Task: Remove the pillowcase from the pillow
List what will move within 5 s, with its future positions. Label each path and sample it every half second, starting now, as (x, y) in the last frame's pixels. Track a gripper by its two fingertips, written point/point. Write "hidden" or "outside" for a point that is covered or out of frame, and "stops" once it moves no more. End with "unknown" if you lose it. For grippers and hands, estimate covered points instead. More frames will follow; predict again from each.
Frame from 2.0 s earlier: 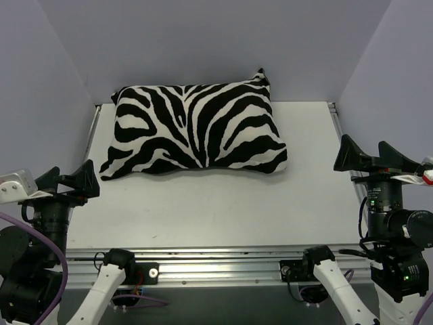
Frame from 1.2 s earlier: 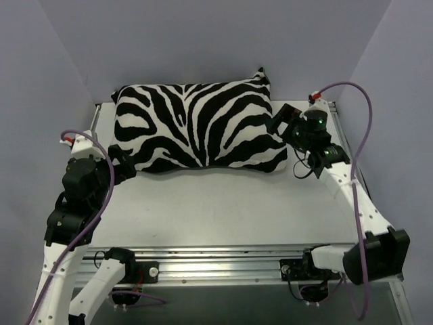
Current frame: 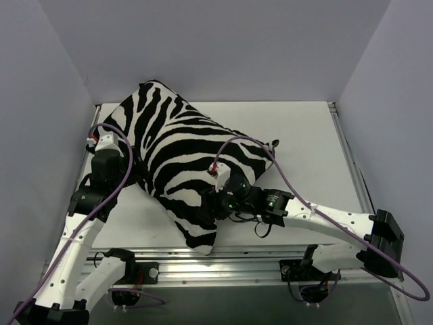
zebra and grey pillowcase: (183, 157) (183, 157) (190, 158) (195, 162) (195, 162) (195, 162) (196, 161) (186, 163) (149, 177) (182, 164) (194, 163)
robot's left gripper: (124, 174)/(147, 166) (129, 175)/(150, 165) (156, 169)/(173, 159) (142, 158)/(159, 149) (153, 183)/(162, 171) (156, 174)/(162, 162) (168, 164)/(169, 162) (156, 145)/(156, 145) (143, 122)/(143, 122) (191, 119)/(208, 117) (172, 115)/(194, 112)
robot's right gripper: (198, 213)/(209, 206) (227, 136)/(252, 133) (232, 164)/(253, 163) (237, 168)/(259, 165) (231, 168)/(252, 162) (229, 169)/(250, 161) (230, 171)/(251, 164) (237, 166)/(260, 160) (251, 154)/(276, 149) (254, 157)/(280, 154) (249, 156)/(275, 157)

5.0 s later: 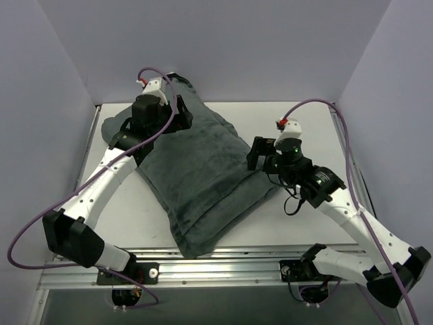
zebra and grey pillowcase: (194, 163) (184, 160) (178, 158) (177, 158) (177, 158) (170, 155) (167, 153) (169, 154) (171, 155) (176, 156) (177, 157)
robot's left gripper: (170, 119)/(192, 116) (159, 162)/(177, 153) (165, 154)/(186, 152) (215, 151)/(236, 165) (219, 152)/(237, 167) (206, 141)/(226, 153) (196, 134)/(218, 145) (187, 138)/(209, 146) (183, 148)/(203, 151) (180, 154)/(199, 153) (187, 155)/(210, 159)
robot's right gripper: (248, 156)/(274, 158) (230, 159)/(252, 160) (229, 139)/(251, 141) (264, 140)/(287, 149) (268, 150)/(291, 159) (255, 153)/(276, 160) (235, 157)/(254, 162) (222, 144)/(242, 149) (237, 155)/(241, 156) (263, 168)/(264, 169) (255, 164)/(256, 165)

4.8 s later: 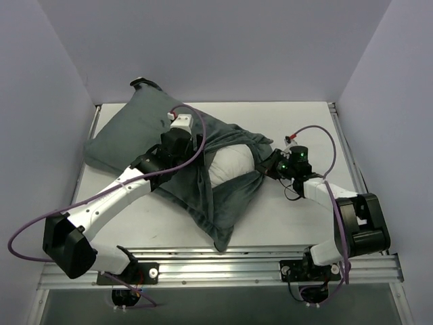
zebra and grey pillowcase: (177, 157) (177, 157) (177, 156) (177, 156) (177, 156) (178, 156) (175, 156) (172, 155) (171, 155) stops
robot's left gripper: (181, 153)/(203, 155) (210, 150)/(234, 158) (240, 161)/(258, 166) (230, 154)/(252, 157) (226, 159)/(248, 162) (234, 163)/(241, 163) (227, 162)/(227, 162) (201, 165)/(201, 165) (207, 161)/(207, 161) (213, 151)/(213, 151) (213, 152)/(213, 152)
robot's right gripper: (255, 167)/(256, 168) (255, 163)/(256, 163) (256, 163)/(257, 164) (259, 161)/(260, 162) (260, 164)/(261, 164) (258, 165)/(259, 166) (261, 160)/(262, 161) (263, 148)/(264, 148) (257, 172)/(259, 172) (247, 168)/(262, 165) (211, 196)/(224, 183)

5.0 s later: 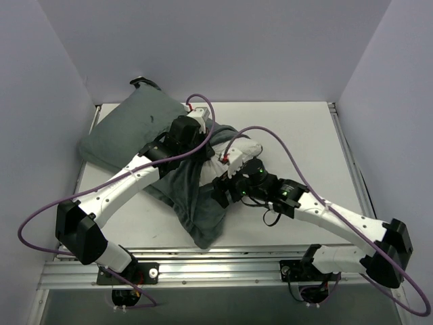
zebra and grey pillowcase: (168, 156) (168, 156) (168, 157) (167, 156) (166, 154) (164, 150) (163, 151) (160, 153) (158, 154) (158, 154) (154, 149)
white pillow: (174, 154) (173, 154) (173, 154) (173, 154) (172, 152) (170, 149) (169, 150) (169, 154) (168, 156) (168, 156) (165, 151)
robot's left gripper: (213, 152)/(213, 152) (213, 153)/(213, 153) (214, 154)/(214, 154) (214, 154)/(214, 154) (213, 134)/(213, 134) (209, 127)/(209, 127) (205, 108)/(205, 108) (203, 120)/(209, 117) (175, 122)/(198, 116) (180, 193)/(199, 191) (188, 204)/(205, 203)
robot's right gripper: (212, 195)/(225, 182) (204, 188)/(217, 173) (199, 193)/(208, 181) (203, 201)/(204, 200) (204, 213)/(205, 212) (207, 218)/(208, 216) (211, 219)/(212, 218) (219, 215)/(226, 209) (220, 201)/(243, 194) (213, 200)/(232, 196) (214, 188)/(215, 187)

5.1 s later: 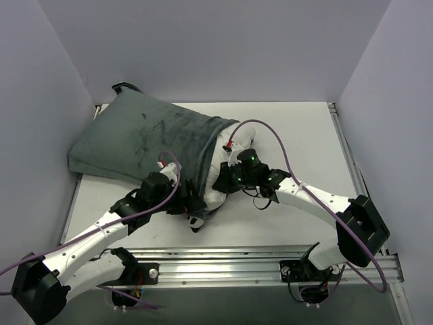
zebra and grey pillowcase: (153, 147) (152, 144) (156, 139) (168, 142) (172, 140) (173, 139) (216, 152) (259, 158) (266, 156) stops
white pillow: (164, 150) (164, 148) (173, 144) (189, 150) (190, 160) (190, 164) (206, 174) (238, 164) (247, 154) stops
robot's left gripper: (188, 206)/(206, 205) (197, 208)/(198, 208) (175, 185)/(175, 185) (171, 183)/(171, 183) (144, 200)/(159, 191) (139, 202)/(159, 190) (148, 187)/(169, 181) (168, 129)/(187, 121) (157, 173)/(175, 165) (176, 185)/(191, 179) (185, 184)/(188, 183)
robot's right gripper: (214, 186)/(215, 186) (214, 184)/(216, 183) (245, 157)/(247, 157) (251, 169)/(253, 168) (232, 208)/(239, 194) (212, 155)/(233, 149) (190, 204)/(208, 191) (202, 177)/(222, 172) (198, 159)/(217, 155) (203, 166)/(223, 162) (196, 179)/(216, 174)

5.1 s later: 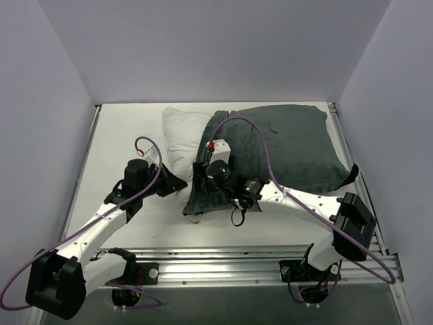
zebra and grey pillowcase: (266, 155) (270, 154) (272, 143) (269, 146) (262, 154) (262, 155) (262, 157) (263, 156) (266, 156) (269, 155) (272, 155)
white pillow: (246, 153) (246, 153) (225, 143) (220, 149) (219, 165) (219, 167) (220, 170) (217, 172) (209, 179) (214, 179) (219, 179)
robot's left gripper: (186, 184)/(187, 184) (184, 182)/(184, 182) (163, 154)/(163, 154) (154, 169)/(157, 168) (139, 165)/(160, 163) (183, 146)/(204, 150) (199, 162)/(201, 162) (194, 165)/(194, 165) (175, 172)/(175, 172) (179, 172)/(179, 172) (176, 173)/(197, 177)
robot's right gripper: (194, 178)/(215, 174) (212, 175)/(214, 175) (270, 146)/(271, 146) (254, 156)/(262, 157) (242, 148)/(263, 145) (233, 151)/(254, 147) (215, 148)/(237, 140) (231, 142)/(233, 142) (260, 136)/(261, 136) (251, 131)/(262, 132) (247, 157)/(270, 158)

